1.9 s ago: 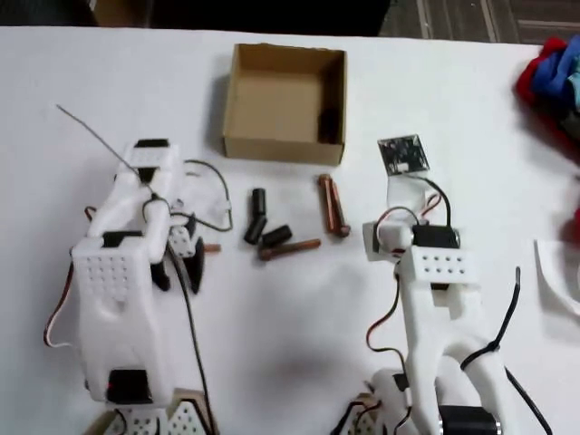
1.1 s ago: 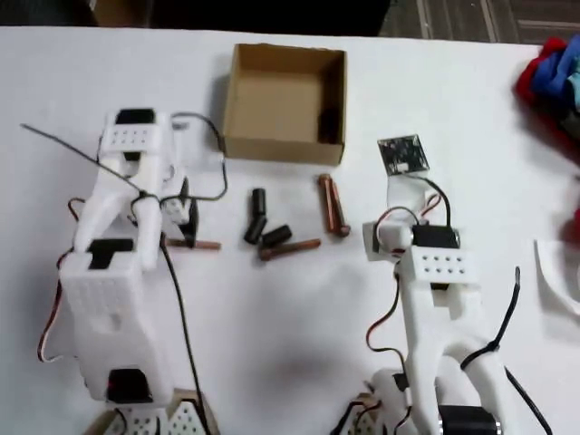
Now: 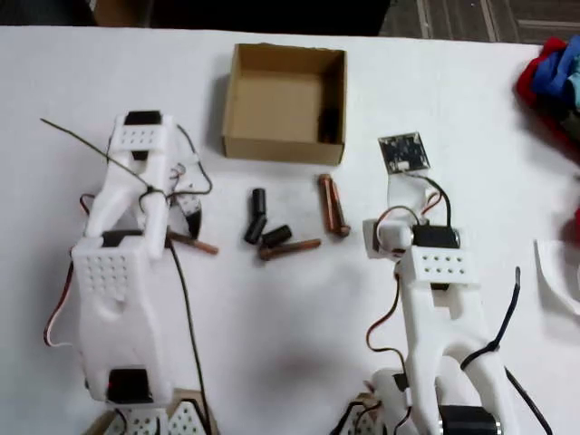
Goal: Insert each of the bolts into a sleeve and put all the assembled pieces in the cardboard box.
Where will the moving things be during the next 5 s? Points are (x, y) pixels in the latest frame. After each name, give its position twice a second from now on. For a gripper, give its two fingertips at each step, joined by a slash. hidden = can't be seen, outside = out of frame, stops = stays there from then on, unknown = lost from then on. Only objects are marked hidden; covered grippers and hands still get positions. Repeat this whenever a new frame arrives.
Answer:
copper bolt: (188, 241) (184, 243) (173, 239) (173, 239) (173, 239) (173, 239) (171, 239) (191, 207) (216, 166) (242, 125) (274, 105)
black sleeve: hidden hidden hidden hidden hidden hidden hidden hidden hidden (344, 189) (334, 159)
left gripper: (195, 239)/(159, 245) (188, 241)/(165, 236) (175, 235)/(159, 227) (168, 222)/(148, 217) (162, 209)/(138, 207) (177, 214)/(152, 211) (182, 226)/(162, 222) (201, 194)/(181, 188) (224, 151)/(204, 144) (246, 108)/(227, 100) (280, 81)/(256, 75)
right gripper: (384, 243)/(402, 241) (384, 243)/(402, 241) (384, 243)/(402, 241) (385, 241)/(403, 239) (386, 239)/(404, 238) (386, 238)/(404, 237) (386, 238)/(404, 237) (371, 224)/(389, 222) (353, 206)/(371, 202) (334, 188)/(353, 183) (323, 157)/(343, 154)

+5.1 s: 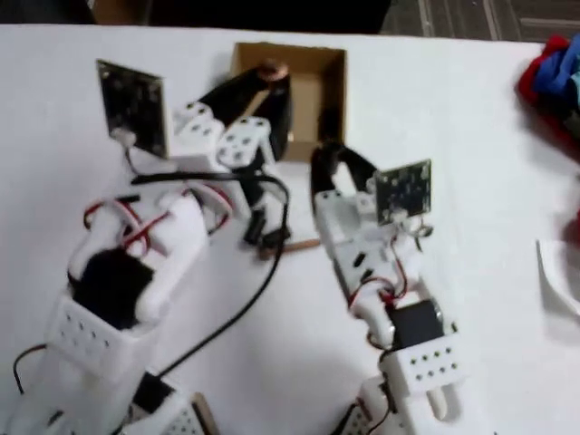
copper bolt: (281, 101) (297, 109) (312, 115) (310, 137) (308, 149) (311, 144) (312, 115) (314, 92) hidden hidden hidden
black sleeve: (332, 153) (314, 158) hidden (307, 155) (309, 152) (312, 142) (312, 109) (312, 82) hidden hidden hidden
left gripper: (286, 76)/(262, 70) (305, 86)/(282, 80) (322, 95)/(302, 88) (319, 123)/(299, 117) (313, 142)/(292, 132) (302, 142)/(281, 125) (240, 117)/(215, 106) (192, 100)/(164, 94) (198, 116)/(172, 110) (204, 132)/(179, 126) (206, 141)/(182, 136)
right gripper: (321, 150)/(342, 148) (303, 157)/(324, 152) (303, 160)/(324, 154) (300, 161)/(321, 156) (300, 158)/(320, 153) (304, 149)/(323, 144) (304, 115)/(322, 110) (304, 89)/(322, 85) (304, 101)/(322, 97) (304, 113)/(323, 109) (305, 120)/(325, 116)

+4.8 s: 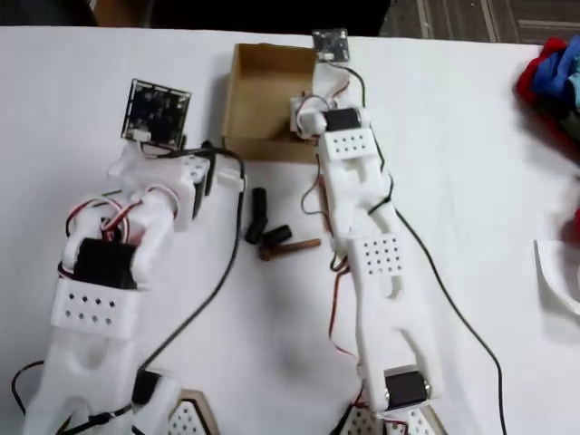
left gripper: (208, 141)/(184, 136) (203, 141)/(179, 135) (198, 140)/(174, 134) (178, 138)/(151, 133) (172, 138)/(145, 133) stops
right gripper: (304, 120)/(324, 116) (306, 120)/(326, 116) (307, 120)/(329, 116) (283, 132)/(305, 126) (267, 210)/(288, 201) (269, 233)/(286, 219) (271, 244)/(281, 225) (269, 245)/(278, 225) (267, 243)/(275, 223) (265, 241)/(272, 221) (266, 237)/(271, 218)

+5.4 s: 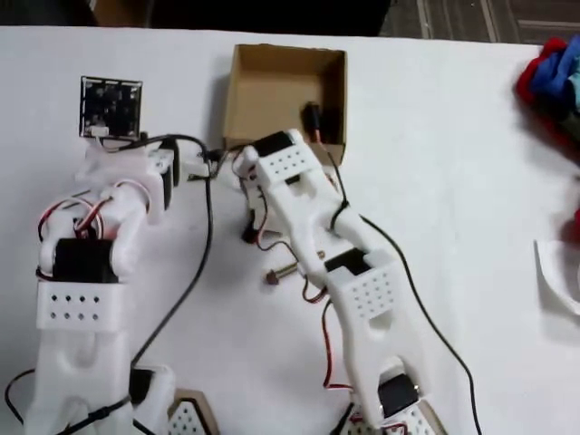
copper bolt: (295, 267) (295, 267) (295, 267) hidden hidden hidden (266, 250) (229, 239) (198, 230) stops
left gripper: (172, 138)/(145, 133) (192, 145)/(166, 141) (215, 161)/(191, 156) (247, 209)/(230, 200) (279, 258)/(269, 243) (275, 271)/(270, 256) (246, 257)/(243, 244) (207, 245)/(206, 231) (179, 239)/(175, 226) (184, 220)/(167, 197) (194, 237)/(167, 202)
right gripper: (268, 232)/(272, 216) (318, 196)/(328, 185) (362, 170)/(378, 165) (386, 188)/(403, 187) (411, 207)/(428, 209) (420, 214)/(438, 217) stops

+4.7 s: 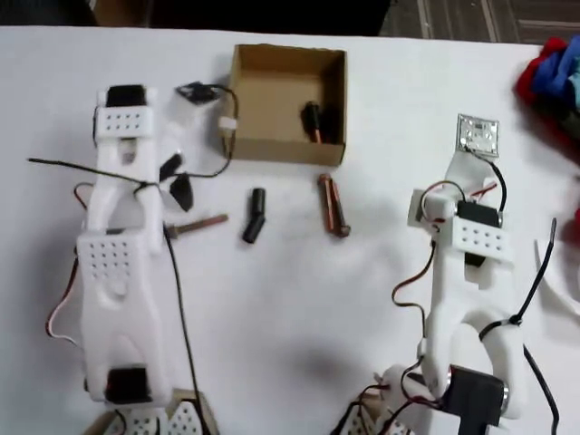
copper bolt: (197, 226) (197, 226) (199, 214) (201, 203) (202, 196) (202, 196) (194, 202) (194, 210) (202, 217) stops
left gripper: (187, 210)/(163, 179) (198, 255)/(170, 217) (208, 233)/(176, 210) (218, 211)/(182, 203) (232, 195)/(193, 200) (226, 190)/(188, 201) (205, 195)/(183, 198) (204, 209)/(190, 202) (216, 225)/(199, 210) (214, 224)/(199, 210) (212, 231)/(198, 216)

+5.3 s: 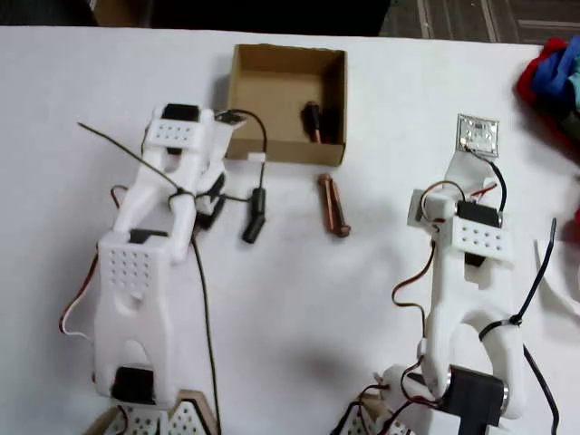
copper bolt: (202, 218) (207, 187) (222, 155) (239, 123) (257, 128) (264, 133) (277, 136) (287, 140) (289, 143) (305, 147) (321, 151)
black sleeve: hidden hidden hidden (388, 212) (356, 211) (348, 210) (342, 204) (334, 198) (327, 193) stops
left gripper: (206, 227)/(197, 218) (216, 184)/(206, 177) (231, 152)/(218, 145) (246, 122)/(230, 115) (263, 121)/(246, 112) (269, 130)/(255, 114) (282, 136)/(269, 118) (292, 136)/(277, 122) (292, 130)/(272, 127) (310, 135)/(290, 131) (327, 141)/(309, 134)
right gripper: (420, 214)/(438, 217) (420, 214)/(438, 217) (403, 214)/(421, 214) (382, 213)/(401, 209) (347, 212)/(365, 206) (339, 212)/(357, 206) (332, 205)/(351, 199) (324, 198)/(343, 193) (317, 195)/(336, 189) stops

